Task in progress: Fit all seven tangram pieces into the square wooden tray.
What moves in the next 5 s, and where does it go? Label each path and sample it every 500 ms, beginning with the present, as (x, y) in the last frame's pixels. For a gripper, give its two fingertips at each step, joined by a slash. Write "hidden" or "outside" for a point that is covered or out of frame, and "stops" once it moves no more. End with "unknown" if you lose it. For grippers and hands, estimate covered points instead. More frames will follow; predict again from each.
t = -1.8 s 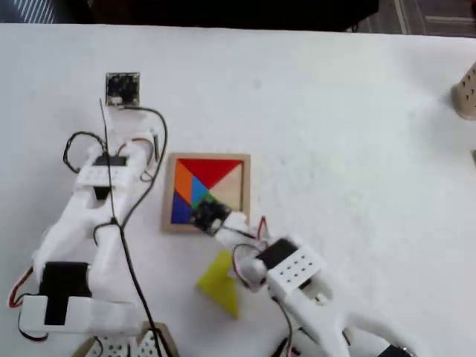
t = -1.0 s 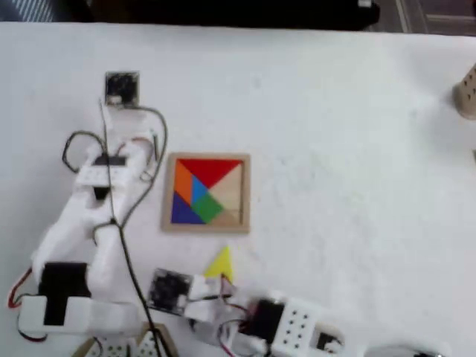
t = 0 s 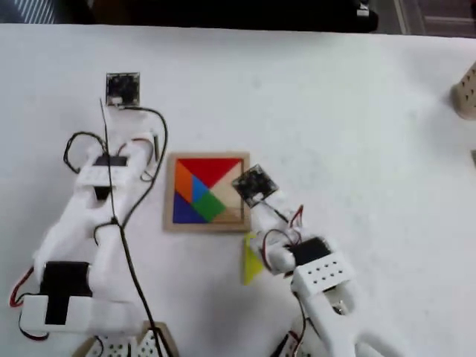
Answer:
yellow triangle piece: (259, 254) (263, 251) (269, 243) (275, 235) (277, 228) hidden hidden hidden hidden (309, 257) (329, 267)
right gripper: (263, 249)/(271, 241) (246, 276)/(251, 265) (248, 278)/(254, 268) (278, 261)/(287, 252) (278, 251)/(290, 241) (268, 253)/(291, 229) (269, 257)/(294, 231) (268, 254)/(293, 228) (267, 250)/(292, 225) (268, 241)/(292, 219) (281, 236)/(307, 216)

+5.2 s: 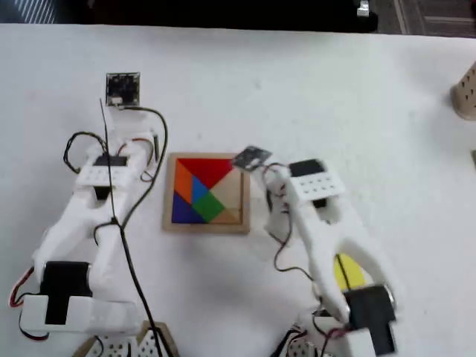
yellow triangle piece: (343, 274) (341, 277) (340, 271) (332, 244) (328, 230) (327, 226) (327, 226) hidden (332, 179) stops
right gripper: (290, 234)/(316, 216) (338, 274)/(365, 263) (345, 292)/(369, 277) (325, 271)/(350, 250) (317, 243)/(343, 223) (328, 242)/(354, 226) (331, 238)/(356, 223) (321, 190)/(347, 177) (315, 175)/(341, 161) (309, 181)/(335, 167) (305, 184)/(334, 169)

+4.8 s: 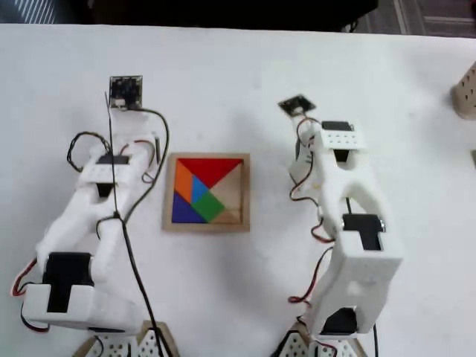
right gripper: (307, 184)/(333, 169) (301, 184)/(334, 170) (303, 184)/(340, 170) (306, 182)/(340, 170) (306, 181)/(339, 171) (302, 189)/(335, 177) (298, 190)/(332, 178) (300, 185)/(334, 174) (306, 182)/(339, 172) (306, 191)/(338, 176) (306, 203)/(337, 182)

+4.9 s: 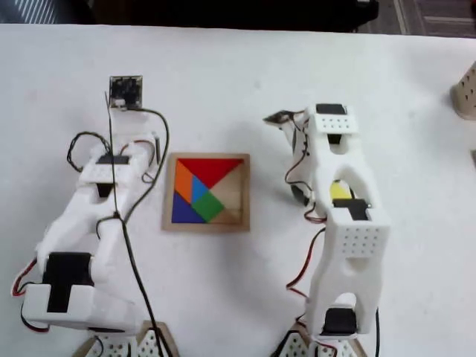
yellow triangle piece: (330, 189) (334, 188) (337, 187) (328, 185) (302, 181) (275, 178) (261, 177) (268, 181) (269, 182) (262, 184) (251, 187)
right gripper: (306, 203)/(337, 181) (309, 200)/(340, 182) (313, 198)/(343, 183) (302, 195)/(333, 182) (270, 193)/(304, 179) (238, 190)/(276, 176) (230, 182)/(269, 171) (258, 167)/(296, 162) (287, 166)/(323, 167) (283, 173)/(318, 172) (257, 181)/(291, 176)

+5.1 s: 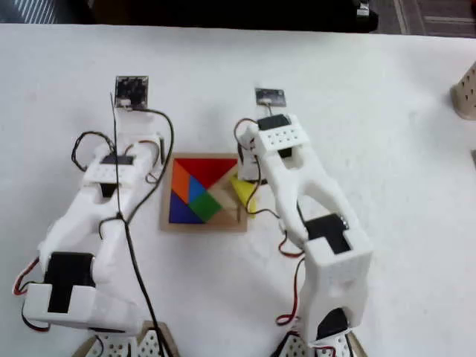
yellow triangle piece: (248, 187) (251, 188) (252, 188) (249, 188) (243, 187) (237, 186) (228, 188) (233, 187) (219, 182) (221, 183) (222, 184)
square wooden tray with tangram pieces: (204, 193) (204, 193) (204, 193) (201, 193) (196, 194) (191, 195) (184, 196) stops
left gripper: (147, 147)/(136, 147) (148, 146)/(137, 146) (221, 178)/(212, 174) (263, 196)/(254, 190) (251, 189)/(242, 184) (240, 182)/(231, 178) (227, 176)/(217, 173) (214, 186)/(205, 183) (205, 187)/(196, 184) (224, 190)/(215, 187) (243, 194)/(234, 190)
right gripper: (251, 183)/(286, 176) (297, 183)/(329, 185) (322, 183)/(353, 190) (327, 183)/(358, 191) (328, 184)/(358, 192) (328, 184)/(358, 193) (328, 184)/(358, 192) (326, 184)/(357, 192) (317, 183)/(348, 188) stops

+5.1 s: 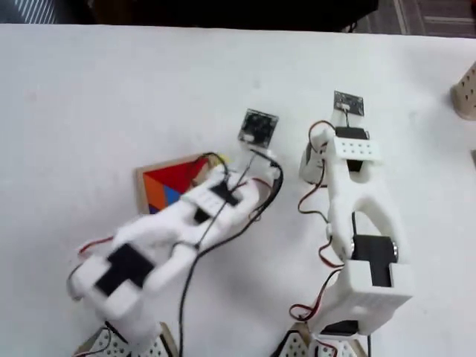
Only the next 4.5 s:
yellow triangle piece: (222, 184) (219, 185) (205, 190) (194, 193) (187, 195) stops
square wooden tray with tangram pieces: (184, 196) (181, 197) (171, 200) (167, 201) stops
left gripper: (249, 193)/(240, 188) (249, 194)/(240, 190) (223, 185)/(213, 181) (203, 183)/(193, 181) (180, 179)/(170, 178) (152, 182)/(141, 182) (127, 192)/(117, 192) (117, 193)/(108, 193) (120, 213)/(110, 212) (122, 232)/(113, 232)
right gripper: (314, 184)/(345, 188) (314, 184)/(345, 188) (314, 184)/(345, 188) (314, 184)/(345, 188) (314, 184)/(345, 188) (309, 185)/(341, 188) (300, 192)/(334, 193) (299, 208)/(332, 208) (297, 227)/(328, 224) (296, 246)/(323, 240)

